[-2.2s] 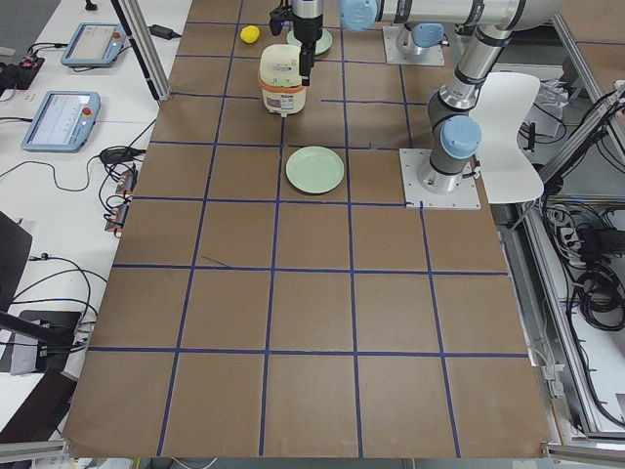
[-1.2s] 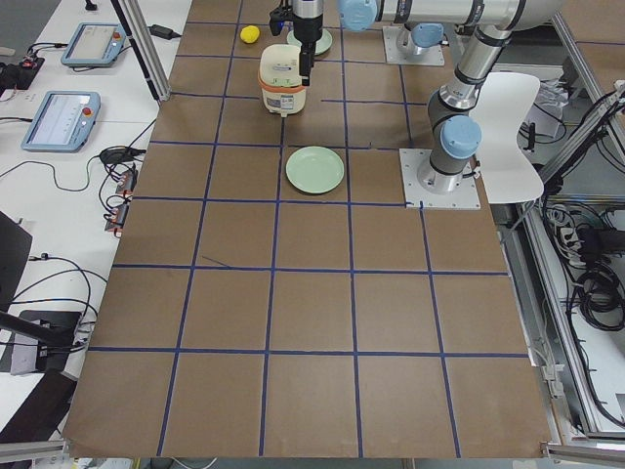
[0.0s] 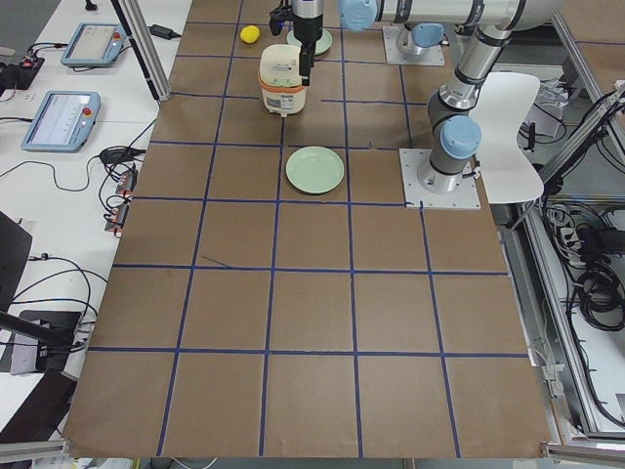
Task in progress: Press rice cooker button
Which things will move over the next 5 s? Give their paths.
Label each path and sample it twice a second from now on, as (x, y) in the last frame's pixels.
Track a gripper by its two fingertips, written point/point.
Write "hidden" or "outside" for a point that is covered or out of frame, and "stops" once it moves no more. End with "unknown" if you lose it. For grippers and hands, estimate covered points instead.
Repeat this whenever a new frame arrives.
robot's right gripper: outside outside outside outside (287, 2)/(287, 2) (283, 19)/(283, 19) (277, 29)/(277, 29) (278, 36)/(278, 36) (281, 40)/(281, 40) (285, 46)/(285, 46) (286, 46)/(286, 46)

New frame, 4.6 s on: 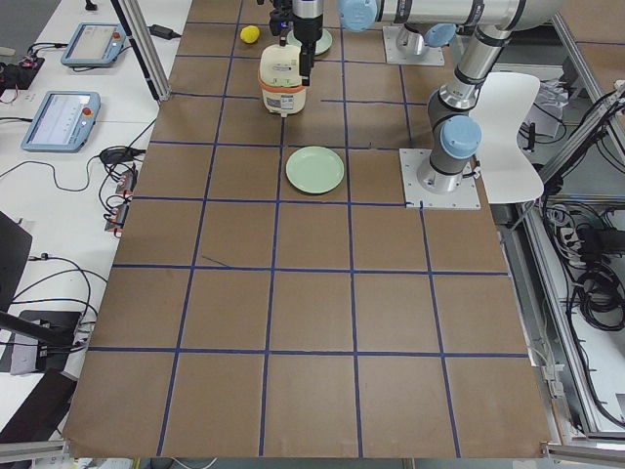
robot's right gripper: (286, 46)/(286, 46) (286, 47)/(286, 46) (286, 47)/(286, 47) (283, 47)/(283, 47) (285, 35)/(285, 35) (286, 14)/(286, 13) outside outside outside outside outside

